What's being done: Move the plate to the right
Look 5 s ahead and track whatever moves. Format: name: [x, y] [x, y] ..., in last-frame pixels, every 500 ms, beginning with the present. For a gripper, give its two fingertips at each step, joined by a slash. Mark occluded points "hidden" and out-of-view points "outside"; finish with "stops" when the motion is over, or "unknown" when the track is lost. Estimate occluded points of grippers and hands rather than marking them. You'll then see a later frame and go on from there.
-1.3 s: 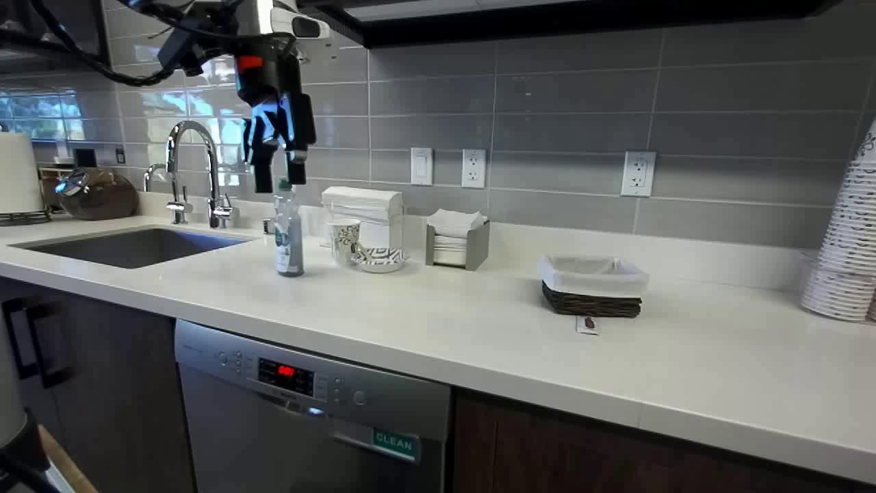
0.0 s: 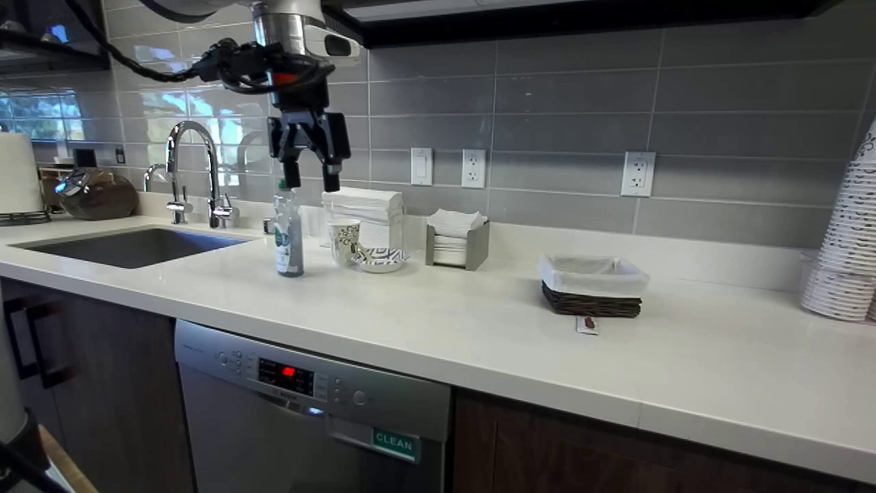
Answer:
gripper: [334, 192]/[297, 189] [366, 213]/[330, 195] [364, 217]/[332, 191] [401, 232]/[372, 208] [404, 232]/[375, 208] [409, 246]/[380, 224] [412, 260]/[384, 240] [409, 264]/[384, 247] [401, 268]/[383, 255] [401, 271]/[386, 259] [397, 269]/[394, 266]

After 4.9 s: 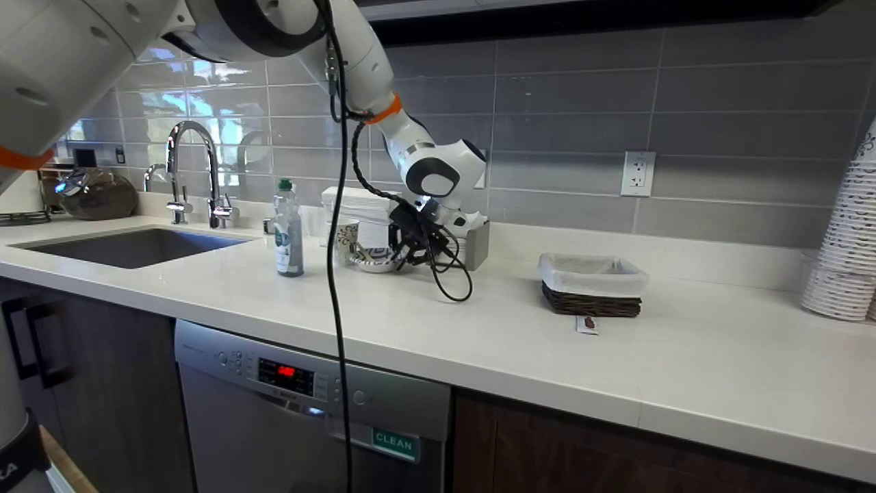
patterned paper plate: [379, 259] [377, 257] [385, 252] [392, 246] [402, 248] [433, 264] [468, 280] [488, 288] [490, 296] stops
gripper: [399, 270]/[391, 264] [397, 268]/[395, 266] [406, 263]/[405, 261] [419, 255]/[417, 253] [418, 258]/[416, 257] [449, 274]/[448, 272] [486, 295]/[485, 293] [489, 302]/[489, 300] [497, 298]/[492, 279] [480, 246]/[457, 221] [471, 196]/[437, 190]

